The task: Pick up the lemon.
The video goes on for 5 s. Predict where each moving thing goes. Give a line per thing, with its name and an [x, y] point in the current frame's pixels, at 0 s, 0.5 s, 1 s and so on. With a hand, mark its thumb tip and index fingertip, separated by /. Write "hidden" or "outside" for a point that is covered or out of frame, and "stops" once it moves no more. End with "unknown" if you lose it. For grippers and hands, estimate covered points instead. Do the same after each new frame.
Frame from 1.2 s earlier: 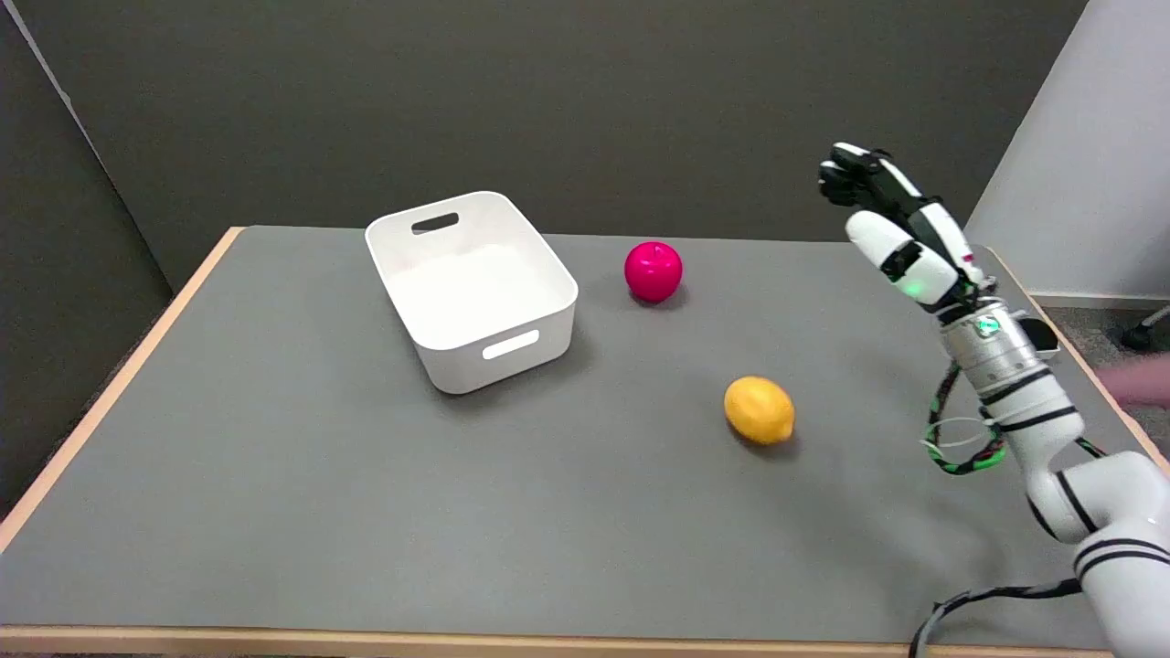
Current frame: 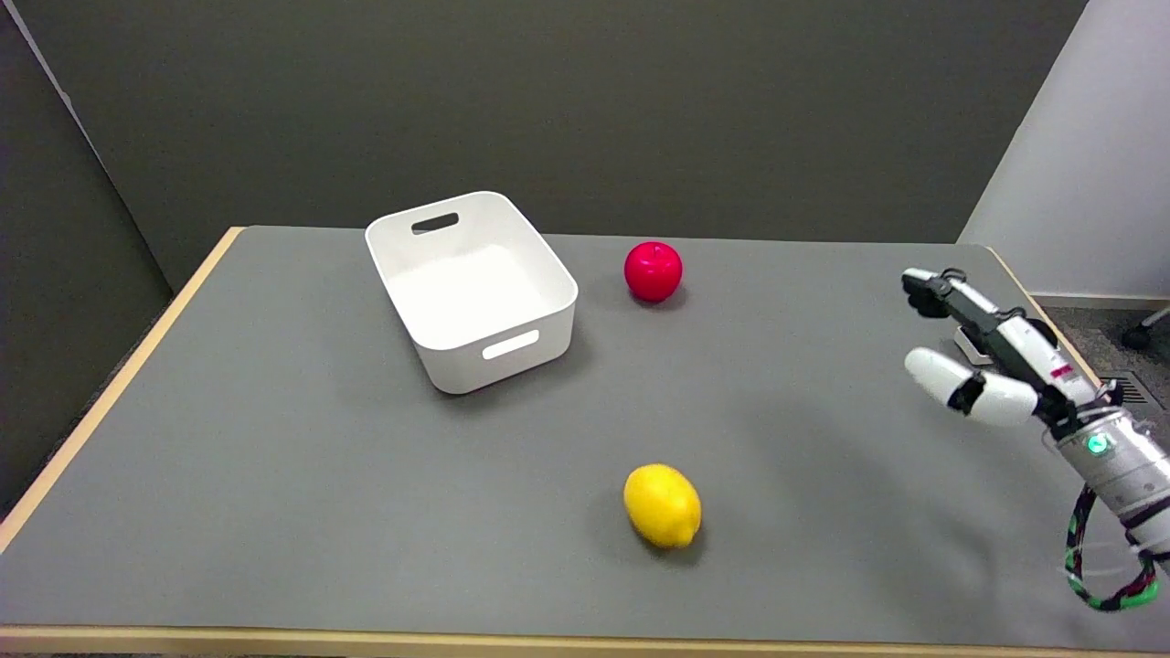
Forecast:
yellow lemon: [662, 506] [604, 555] [559, 593] [567, 588] [575, 583] stops
white five-fingered robot hand: [910, 358]/[905, 276] [816, 440]/[797, 336] [735, 513]/[704, 389] [708, 547]/[670, 418] [681, 581]/[636, 446] [648, 622]/[594, 481] [598, 626]/[547, 480] [563, 620]/[518, 473] [556, 624]/[514, 480] [567, 627]/[524, 493] [583, 625]/[537, 504]

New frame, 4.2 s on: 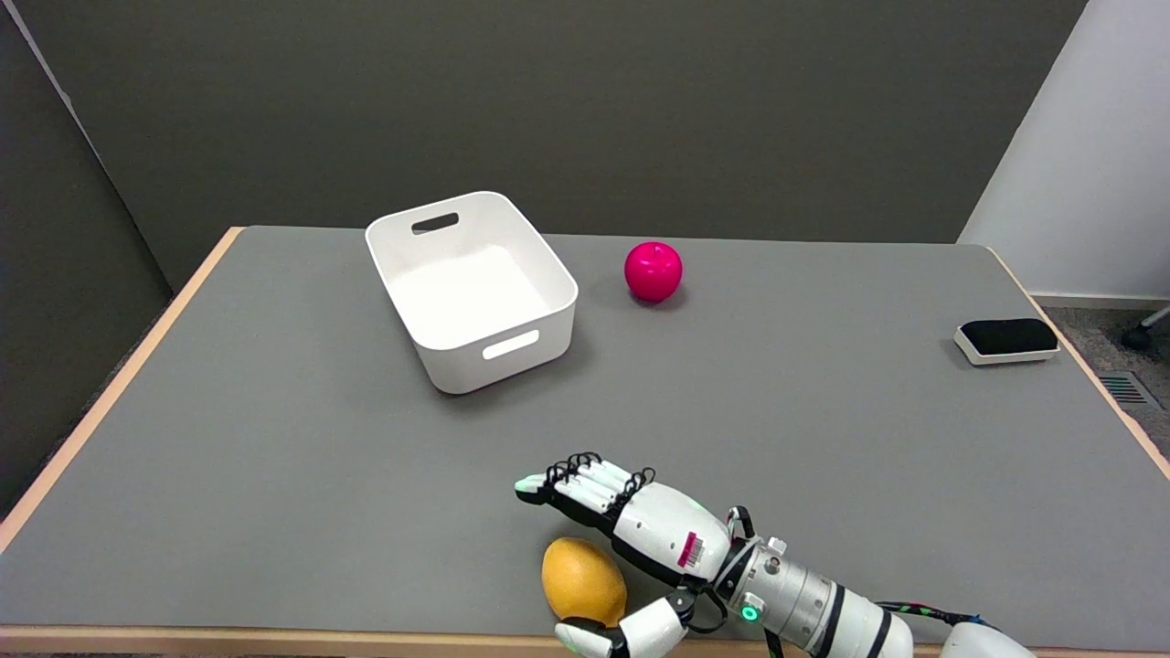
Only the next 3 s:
yellow lemon: [583, 583] [581, 580] [579, 577] [577, 575] [574, 579] [569, 551] [564, 502]
white five-fingered robot hand: [558, 629]/[516, 486] [573, 626]/[529, 497] [589, 624]/[543, 508] [600, 622]/[553, 518] [595, 627]/[550, 523] [588, 599]/[548, 496] [581, 549]/[547, 448]

